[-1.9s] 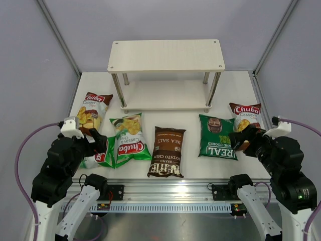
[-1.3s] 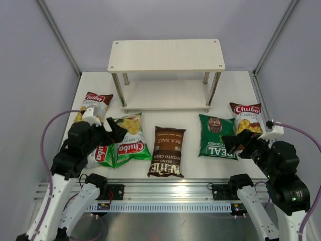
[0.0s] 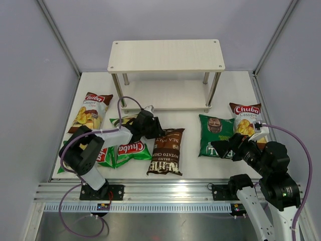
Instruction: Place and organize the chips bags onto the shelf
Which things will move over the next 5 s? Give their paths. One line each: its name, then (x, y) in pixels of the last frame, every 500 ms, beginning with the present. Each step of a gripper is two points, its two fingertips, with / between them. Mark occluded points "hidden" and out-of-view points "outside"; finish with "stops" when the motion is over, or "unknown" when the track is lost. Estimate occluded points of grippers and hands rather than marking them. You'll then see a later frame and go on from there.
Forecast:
brown Kettle sea salt chips bag: (166, 151) (159, 142) (155, 129) (153, 106) (156, 107) (153, 107) (151, 108) (151, 107) (169, 73) (156, 59) (134, 52)
robot's left gripper: (159, 135)/(164, 134) (162, 127)/(162, 127) (151, 108)/(151, 108) (142, 88)/(142, 88) (145, 90)/(145, 90) (130, 93)/(130, 93) (126, 99)/(126, 99) (111, 97)/(117, 92) (80, 96)/(95, 87) (81, 128)/(102, 124) (67, 139)/(85, 131)
robot's right gripper: (212, 142)/(225, 142) (205, 141)/(216, 142) (189, 138)/(193, 139) (161, 148)/(164, 138) (145, 141)/(150, 129) (154, 130)/(159, 120) (161, 128)/(164, 122) (165, 129)/(168, 123) (176, 92)/(181, 93) (156, 62)/(161, 67) (128, 61)/(132, 67)

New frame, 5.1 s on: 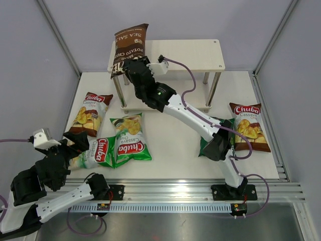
robot's left gripper: (66, 139)/(84, 131) (66, 139)/(84, 131) (65, 140)/(82, 132) (65, 140)/(82, 132) (65, 140)/(82, 132) (65, 140)/(82, 132) (64, 141)/(80, 132) (64, 141)/(80, 132) (70, 138)/(88, 130) (84, 125)/(105, 118) (78, 117)/(92, 106)
robot's right gripper: (127, 61)/(130, 66) (125, 60)/(129, 66) (124, 60)/(127, 66) (124, 63)/(131, 75) (134, 68)/(137, 74) (128, 64)/(130, 68) (128, 64)/(130, 69) (124, 65)/(132, 79) (136, 64)/(145, 78) (169, 102)/(184, 104) (190, 144)/(198, 133)

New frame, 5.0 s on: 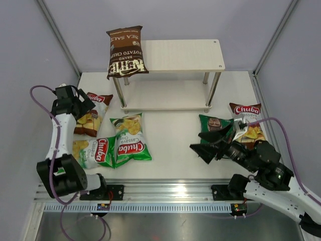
brown and white Chuba cassava chips bag: (91, 114) (91, 114) (91, 113) (91, 110) (89, 108) (78, 104) (81, 121) (100, 124) (108, 124) (128, 133) (131, 149)
robot's left gripper: (78, 117)/(92, 106) (80, 102)/(94, 95) (80, 104)/(93, 98) (94, 105)/(98, 101) (89, 97)/(89, 97) (70, 90)/(71, 90) (69, 109)/(69, 108) (89, 109)/(89, 109) (95, 109)/(95, 109) (102, 109)/(108, 121) (115, 122)/(115, 146)
robot's right gripper: (190, 144)/(198, 134) (186, 177)/(185, 159) (184, 184)/(181, 165) (186, 187)/(180, 167) (184, 184)/(180, 165) (174, 168)/(177, 153) (143, 160)/(148, 151) (120, 161)/(123, 146) (114, 154)/(115, 149) (137, 163)/(137, 161) (151, 180)/(150, 178)

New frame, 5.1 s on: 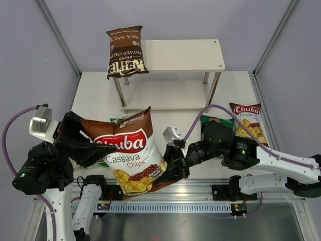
brown and white Chuba cassava chips bag: (131, 153) (127, 141) (120, 115) (121, 109) (125, 108) (138, 104) (170, 81) (188, 52) (177, 44) (167, 45) (167, 46)
robot's left gripper: (117, 129)/(115, 143) (106, 129)/(106, 129) (93, 105)/(93, 105) (92, 101)/(92, 101) (96, 97)/(96, 97) (105, 94)/(100, 100) (91, 102)/(99, 95) (91, 127)/(108, 125) (88, 133)/(106, 131) stops
robot's right gripper: (152, 180)/(151, 177) (159, 173)/(159, 150) (148, 161)/(148, 142) (145, 141)/(144, 126) (144, 134)/(145, 122) (153, 130)/(154, 126) (176, 110)/(178, 109) (193, 59)/(196, 62) (172, 58)/(175, 61) (165, 57)/(168, 60) (165, 58)/(167, 61)

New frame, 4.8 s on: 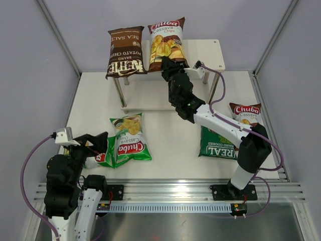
robot's right gripper: (165, 58)/(167, 61) (165, 56)/(169, 63) (169, 59)/(173, 66) (169, 58)/(170, 62) (165, 56)/(168, 64) (170, 55)/(175, 70) (185, 60)/(190, 72) (185, 65)/(188, 70) (185, 68)/(188, 72) (184, 69)/(186, 73) (194, 66)/(197, 70)

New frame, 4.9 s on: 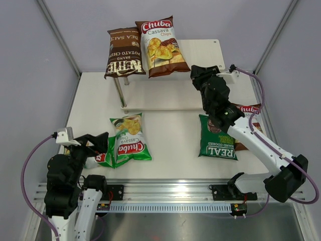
brown and white Chuba cassava chips bag: (249, 127) (249, 127) (249, 127) (250, 127) (250, 125) (251, 122) (253, 113) (255, 105) (246, 105) (228, 111) (217, 112)
robot's left gripper: (89, 134)/(107, 132) (110, 130)/(125, 131) (132, 141)/(146, 146) (120, 139)/(135, 146) (120, 141)/(135, 147) (121, 141)/(135, 147) (121, 141)/(135, 147) (131, 139)/(143, 146) (171, 141)/(179, 157) (199, 119)/(209, 139) (196, 109)/(210, 128)
robot's right gripper: (193, 66)/(196, 70) (232, 82)/(247, 91) (236, 106)/(251, 116) (251, 92)/(266, 101) (250, 105)/(265, 113) (250, 112)/(253, 115) (254, 107)/(256, 109) (261, 93)/(262, 95) (259, 86)/(260, 88) (226, 99)/(226, 100) (220, 100)/(220, 100)

